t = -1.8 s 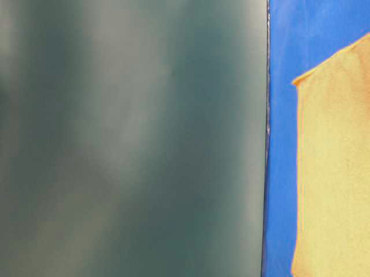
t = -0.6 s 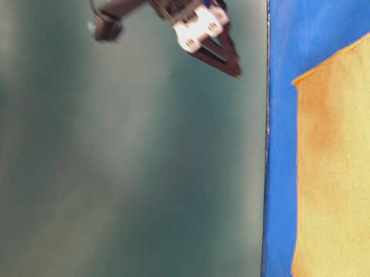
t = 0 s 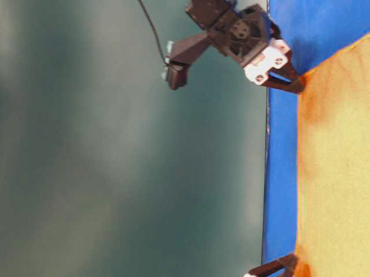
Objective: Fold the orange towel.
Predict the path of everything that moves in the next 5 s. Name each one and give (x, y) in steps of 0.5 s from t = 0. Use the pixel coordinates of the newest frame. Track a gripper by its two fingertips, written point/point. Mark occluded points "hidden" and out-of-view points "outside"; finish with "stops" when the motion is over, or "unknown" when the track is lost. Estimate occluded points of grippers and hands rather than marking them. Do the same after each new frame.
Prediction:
orange towel: (335, 166) (334, 165) (331, 167) (327, 166) (340, 155) (354, 146) (357, 154) (357, 158) stops
right gripper: (303, 90)/(302, 87) (299, 91)/(299, 87) (293, 88)/(292, 85) (283, 90)/(283, 87) (305, 75)/(304, 72) (334, 59)/(333, 56) (361, 52)/(359, 50) (369, 53)/(365, 54) (325, 64)/(320, 67) (323, 67)/(319, 69) (360, 62)/(357, 63)
left gripper: (298, 258)/(294, 254) (299, 257)/(296, 255) (280, 260)/(278, 258) (276, 266)/(274, 264) outside outside outside outside outside outside outside

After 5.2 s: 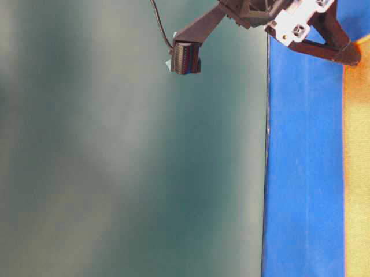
orange towel: (357, 158) (357, 158) (321, 148) (295, 155) (285, 132) (281, 99) (281, 60) (309, 40) (323, 47) (328, 73) (330, 92)
right gripper: (359, 62)/(356, 63) (358, 61)/(356, 62) (263, 63)/(262, 61) (223, 62)/(221, 62) (209, 82)/(207, 82) (202, 108)/(201, 107) (205, 99)/(204, 97) (217, 74)/(216, 72) (229, 80)/(228, 78) (239, 108)/(238, 106) (232, 117)/(231, 115)
left gripper: outside outside outside outside outside (220, 46)/(213, 42) (220, 12)/(213, 8) (271, 3)/(263, 2) (314, 28)/(306, 27) (352, 76)/(344, 73) (343, 123)/(330, 115)

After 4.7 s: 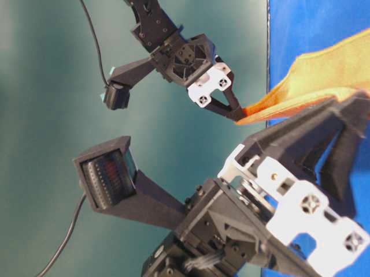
orange towel: (330, 84) (331, 97) (332, 109) (332, 109) (332, 109) (332, 109) (332, 109) (332, 109) (332, 108) (327, 108) (318, 108)
right gripper: (243, 120)/(242, 118) (223, 115)/(222, 113) (201, 96)/(199, 94) (177, 30)/(174, 29) (191, 7)/(188, 7) (206, 32)/(203, 32) (254, 62)/(253, 61) (295, 72)/(294, 69) (301, 73)/(300, 70) (285, 77)/(284, 74) (266, 76)/(265, 74)
left gripper: (368, 96)/(360, 92) (325, 142)/(308, 131) (268, 195)/(248, 177) (179, 261)/(172, 242) (178, 270)/(172, 266) (190, 227)/(184, 224) (243, 172)/(239, 169) (293, 153)/(289, 150) (302, 154)/(299, 152) (288, 155)/(284, 154) (267, 157)/(263, 155)

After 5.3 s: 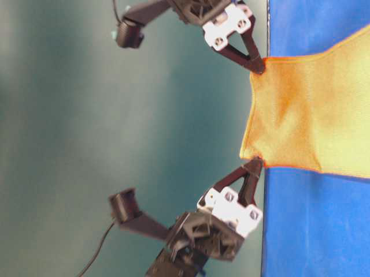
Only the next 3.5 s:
orange towel: (313, 109) (326, 107) (348, 100) stops
right gripper: (263, 72)/(262, 70) (299, 50)/(298, 49) (358, 31)/(356, 30) (369, 31)/(366, 31) (368, 43)/(345, 47) outside outside outside
left gripper: (261, 159)/(258, 158) (294, 168)/(288, 165) (369, 177)/(366, 174) (369, 179)/(358, 178) (369, 184)/(344, 174) outside outside outside

